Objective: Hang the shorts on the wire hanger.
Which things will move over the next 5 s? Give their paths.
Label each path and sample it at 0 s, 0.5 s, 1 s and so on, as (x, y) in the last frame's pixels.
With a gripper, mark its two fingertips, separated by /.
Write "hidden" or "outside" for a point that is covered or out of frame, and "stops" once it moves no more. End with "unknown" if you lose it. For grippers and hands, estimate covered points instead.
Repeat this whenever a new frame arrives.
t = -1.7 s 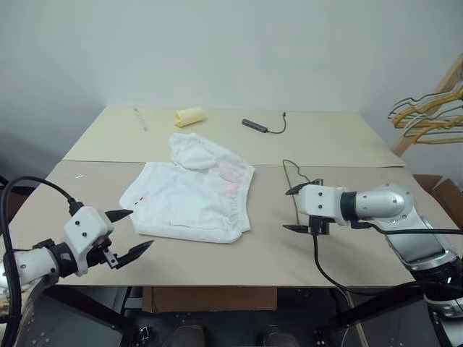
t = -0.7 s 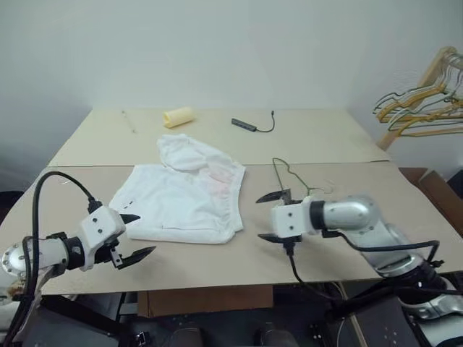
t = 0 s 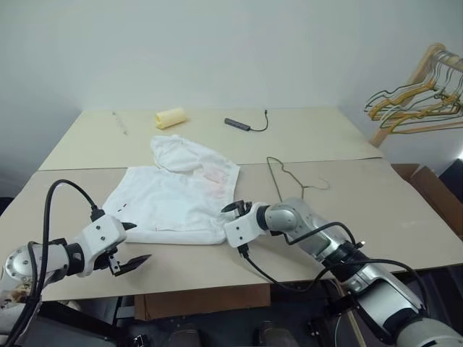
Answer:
white shorts: (175, 194) (175, 192) (176, 190) (176, 191) (177, 191) (178, 191) (178, 192) (180, 204) (186, 177) (191, 126) (184, 162)
green wire hanger: (288, 188) (288, 188) (287, 188) (287, 188) (287, 188) (287, 188) (287, 188) (287, 188) (290, 188) (286, 186) (271, 185)
left gripper: (137, 226)/(151, 254) (130, 218)/(144, 241) (122, 218)/(129, 228) (99, 194)/(120, 207) (101, 191)/(128, 213) (129, 218)/(142, 237) (130, 226)/(134, 231) (123, 245)/(126, 248) (124, 186)/(126, 190) (128, 89)/(131, 93) (116, 175)/(118, 179)
right gripper: (221, 211)/(226, 233) (224, 217)/(227, 228) (229, 218)/(230, 222) (231, 215)/(232, 219) (232, 214)/(233, 218) (233, 214)/(233, 219) (235, 216)/(236, 221) (245, 225)/(245, 229) (251, 172)/(252, 176) (249, 93)/(249, 97) (242, 165)/(243, 169)

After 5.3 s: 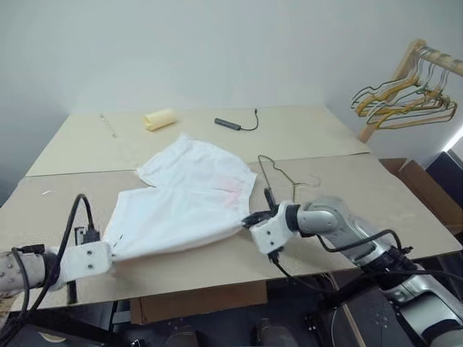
white shorts: (184, 199) (180, 213) (174, 218) (168, 223) (166, 223) (166, 224) (165, 224) (159, 228) stops
green wire hanger: (281, 187) (282, 188) (279, 187) (274, 187) (273, 187) (277, 180) (282, 167) (237, 114) (212, 127) (196, 122) (177, 110)
left gripper: (118, 254)/(119, 259) (122, 272)/(122, 277) (139, 206)/(143, 251) (170, 195)/(178, 234) (178, 192)/(185, 231) (183, 175)/(196, 206) (190, 147)/(212, 164) (200, 126)/(207, 125) (190, 122)/(195, 121) (175, 115)/(177, 115) (151, 102)/(154, 103)
right gripper: (242, 220)/(243, 225) (246, 227)/(247, 231) (260, 160)/(252, 195) (259, 176)/(251, 197) (259, 198)/(254, 206) (266, 196)/(265, 199) (276, 182)/(275, 185) (252, 157)/(252, 160) (237, 170)/(235, 172) (240, 177)/(239, 183) (251, 186)/(250, 196)

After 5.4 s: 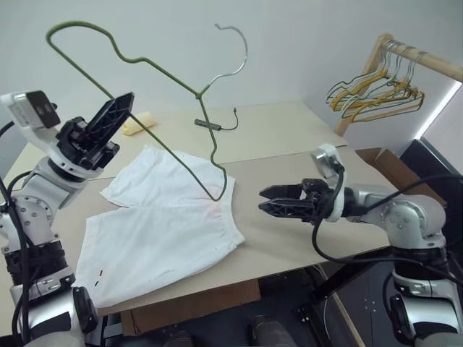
white shorts: (159, 228) (161, 227) (163, 226) (165, 225) (166, 224) (166, 223) (167, 223) (168, 223) stops
green wire hanger: (162, 101) (170, 106) (180, 112) (190, 118) (243, 157) (279, 201) (287, 214) (287, 212) (287, 210) (279, 209) (268, 203)
left gripper: (132, 93)/(135, 94) (144, 102)/(147, 104) (161, 113)/(164, 116) (177, 125)/(182, 128) (181, 172)/(192, 191) (177, 199)/(186, 229) (178, 208)/(183, 240) (177, 210)/(183, 242) (175, 213)/(182, 245) stops
right gripper: (259, 193)/(258, 206) (244, 197)/(245, 204) (233, 198)/(233, 203) (221, 200)/(221, 202) (262, 223)/(262, 225) (297, 251)/(297, 253) (306, 258)/(306, 261) (304, 256)/(304, 258) (303, 253)/(303, 255) (298, 251)/(298, 254) (290, 246)/(290, 248)

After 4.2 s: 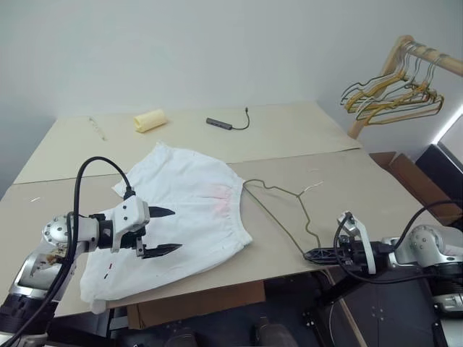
white shorts: (169, 223) (170, 221) (171, 220) (177, 217) (188, 210) (187, 205) (181, 215) (177, 220) (175, 220) (173, 221) (169, 221)
green wire hanger: (287, 212) (275, 206) (263, 201) (257, 190) (261, 174) (249, 146) (218, 157) (201, 175) (201, 173) (201, 168) (198, 162)
left gripper: (175, 213)/(182, 245) (175, 214)/(183, 246) (174, 216)/(183, 247) (174, 216)/(183, 248) (173, 212)/(183, 244) (175, 96)/(190, 140) (180, 106)/(181, 142) (177, 152)/(177, 172) (171, 161)/(176, 172) (172, 165)/(175, 168) (168, 161)/(171, 165)
right gripper: (303, 254)/(303, 257) (295, 249)/(295, 252) (286, 244)/(286, 246) (279, 232)/(279, 235) (279, 215)/(279, 218) (277, 195)/(277, 197) (264, 197)/(264, 200) (255, 206)/(255, 208) (256, 202)/(255, 206) (253, 198)/(250, 204) (241, 203)/(240, 207)

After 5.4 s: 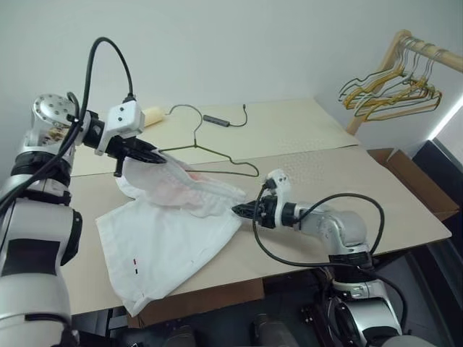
white shorts: (166, 222) (182, 221) (194, 221) (205, 220) (212, 218) (212, 218) (215, 218) (217, 219) (217, 220) (219, 217) (246, 204)
green wire hanger: (195, 157) (194, 159) (197, 163) (194, 175) (198, 171) (201, 172) (207, 170) (207, 173) (208, 172) (215, 168) (266, 156)
left gripper: (164, 158)/(167, 162) (163, 161)/(166, 165) (166, 164)/(168, 167) (161, 171)/(163, 175) (166, 168)/(169, 172) (169, 170)/(172, 174) (175, 168)/(178, 172) (175, 171)/(178, 175) (178, 168)/(180, 174) (176, 146)/(182, 162) (166, 91)/(183, 119)
right gripper: (232, 207)/(231, 210) (251, 201)/(251, 203) (267, 195)/(267, 197) (275, 187)/(275, 189) (251, 171)/(251, 174) (245, 173)/(245, 176) (246, 171)/(244, 178) (252, 167)/(244, 186) (245, 171)/(233, 187) (243, 178)/(241, 182) (287, 173)/(286, 176)

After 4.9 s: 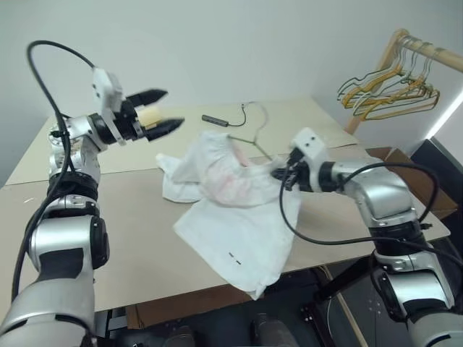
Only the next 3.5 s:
white shorts: (233, 206) (299, 196) (365, 185) (380, 186) (396, 187) (405, 188) stops
green wire hanger: (245, 154) (345, 159) (418, 146) hidden hidden hidden hidden hidden
left gripper: (167, 92)/(184, 120) (165, 90)/(182, 117) (179, 99)/(195, 128) (183, 109)/(198, 139) (187, 119)/(201, 151) (188, 127)/(201, 160) (177, 140)/(192, 170) (163, 159)/(179, 187)
right gripper: (271, 172)/(271, 175) (345, 173)/(344, 176) (393, 156)/(392, 159) outside outside outside outside (313, 98)/(362, 85)

